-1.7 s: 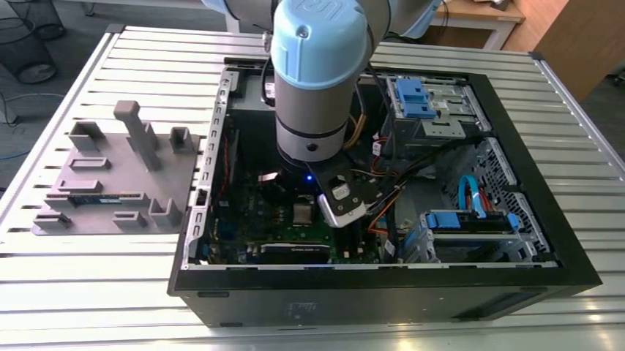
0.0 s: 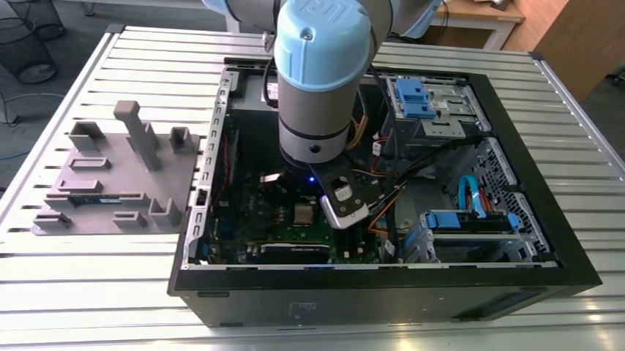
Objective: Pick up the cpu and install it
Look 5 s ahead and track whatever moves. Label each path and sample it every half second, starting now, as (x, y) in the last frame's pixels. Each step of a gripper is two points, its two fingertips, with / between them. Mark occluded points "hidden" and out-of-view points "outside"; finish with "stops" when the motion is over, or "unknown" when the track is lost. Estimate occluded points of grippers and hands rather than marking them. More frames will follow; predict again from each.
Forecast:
gripper: (322, 218)/(300, 219) (322, 219)/(300, 219) (322, 218)/(300, 219) (322, 218)/(300, 218) (322, 217)/(300, 217) (322, 217)/(300, 218) (317, 218)/(305, 218) (311, 218)/(311, 218) stops

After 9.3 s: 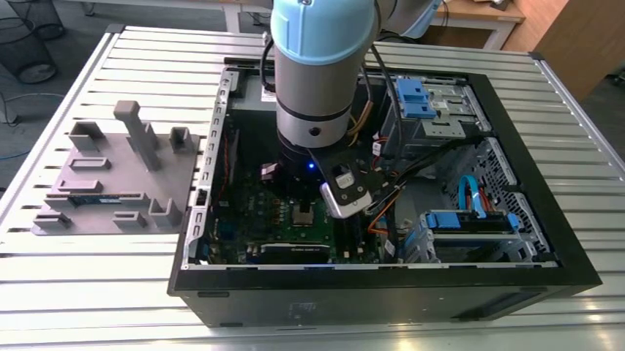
gripper: (310, 211)/(310, 211) (310, 211)/(310, 211) (312, 211)/(311, 211) (315, 210)/(314, 210) (317, 209)/(317, 209) (319, 208)/(319, 208) (322, 207)/(321, 207) stops

